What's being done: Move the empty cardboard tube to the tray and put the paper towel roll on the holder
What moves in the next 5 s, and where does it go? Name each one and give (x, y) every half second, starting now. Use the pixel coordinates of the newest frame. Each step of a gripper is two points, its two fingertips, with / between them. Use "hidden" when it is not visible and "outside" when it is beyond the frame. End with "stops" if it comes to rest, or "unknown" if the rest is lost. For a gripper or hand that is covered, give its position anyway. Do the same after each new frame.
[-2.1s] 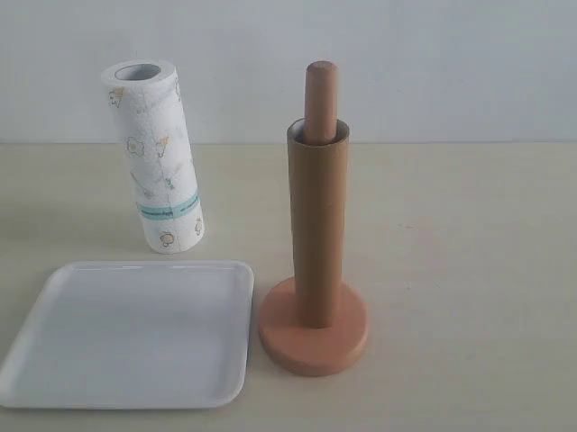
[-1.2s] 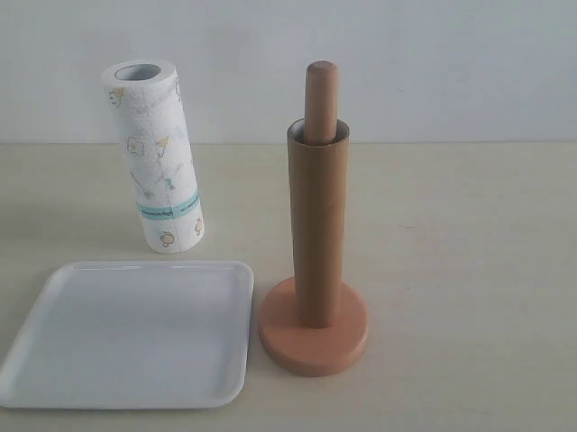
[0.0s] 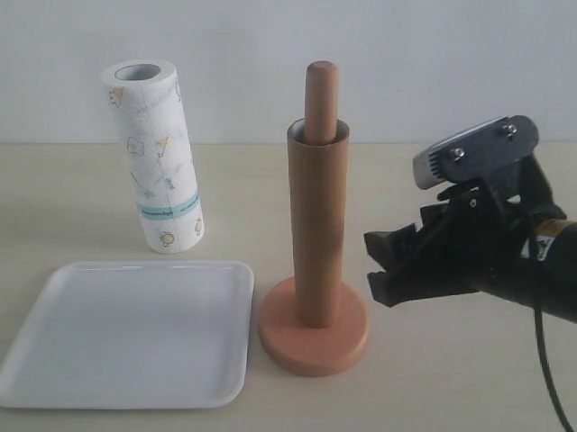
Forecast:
brown cardboard tube: (318, 224) (318, 224) (318, 224) (318, 224) (319, 221) (320, 203) (322, 185) (329, 121) (333, 35) (320, 10) (313, 4)
robot's right gripper: (372, 242)/(421, 219) (349, 283)/(410, 249) (283, 273)/(353, 222) (279, 239)/(352, 199) (281, 242)/(352, 205) (294, 234)/(341, 210) (290, 226)/(337, 201) (306, 113)/(366, 88) outside outside outside

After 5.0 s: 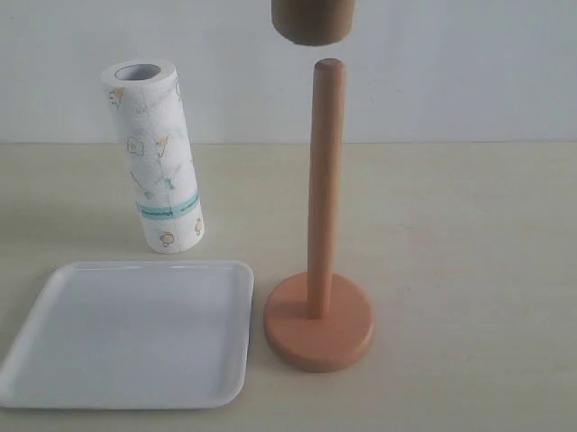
brown cardboard tube: (313, 4) (171, 29) (102, 133) (104, 212) (110, 280) (131, 302) (129, 310) (132, 325) stops
robot's right gripper: outside outside outside/(47, 40) (21, 212)/(54, 151) (79, 313)/(96, 257) (105, 323)/(113, 270) (107, 340)/(113, 288) (116, 357)/(120, 307) (107, 353)/(117, 303) (107, 362)/(121, 294) (101, 352)/(121, 279)

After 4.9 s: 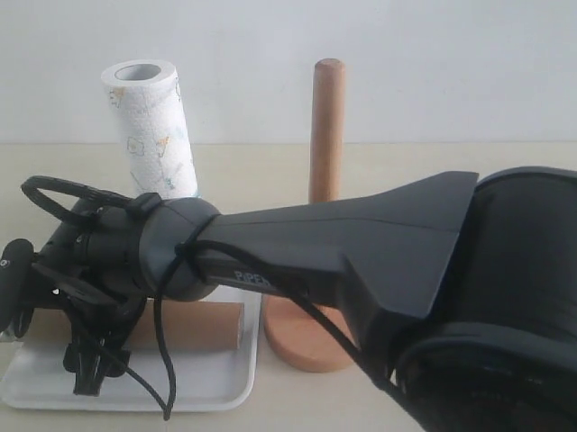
robot's right gripper: (105, 356)/(122, 284) (100, 326)/(121, 253) (94, 250)/(128, 172) (111, 120)/(113, 118) outside (379, 89)/(379, 89) (558, 249)/(558, 249) (461, 325)/(461, 324) outside outside outside

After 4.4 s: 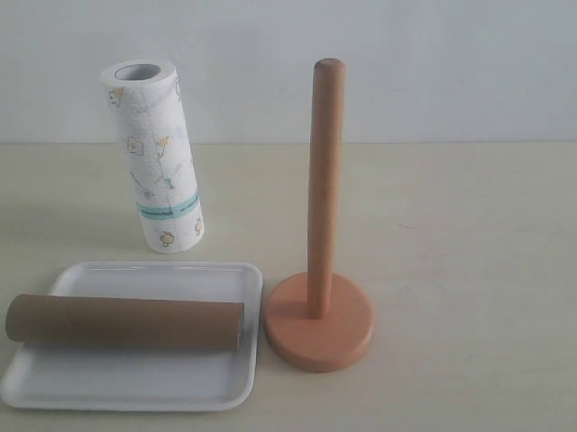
robot's left gripper: outside outside outside outside outside outside outside outside outside/(80, 141) (22, 120)/(109, 140) (21, 126)/(110, 136)

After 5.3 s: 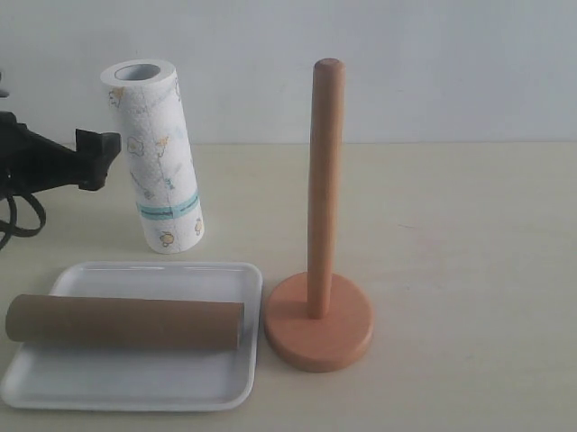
white printed paper towel roll: (156, 157) (156, 157) (156, 157) (156, 157) (156, 157) (158, 156) (155, 154) (163, 128) (155, 69) (140, 4) (189, 4)
robot's left gripper: (32, 133)/(118, 144) (83, 123)/(160, 141) (98, 120)/(172, 135) (112, 113)/(184, 128) (126, 118)/(194, 132) (135, 116)/(201, 129) (131, 108)/(197, 120) (164, 97)/(213, 117) outside outside outside

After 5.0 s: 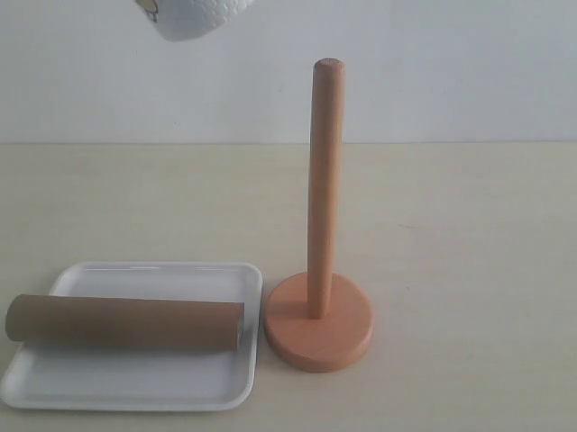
white printed paper towel roll: (189, 4) (241, 7) (293, 9) (302, 9) (308, 36) (323, 89) (327, 141) (324, 178) (322, 200) (324, 208) (327, 215)
wooden paper towel holder: (321, 240) (321, 240) (321, 240) (321, 240) (318, 239) (317, 239) (314, 238) (315, 232) (318, 226) (319, 231) (319, 236)
robot's left gripper: outside outside outside outside outside (351, 25)/(391, 72) (345, 89)/(380, 136) (341, 135)/(374, 180) (339, 136)/(374, 175) (335, 134)/(377, 179) (340, 134)/(383, 186)

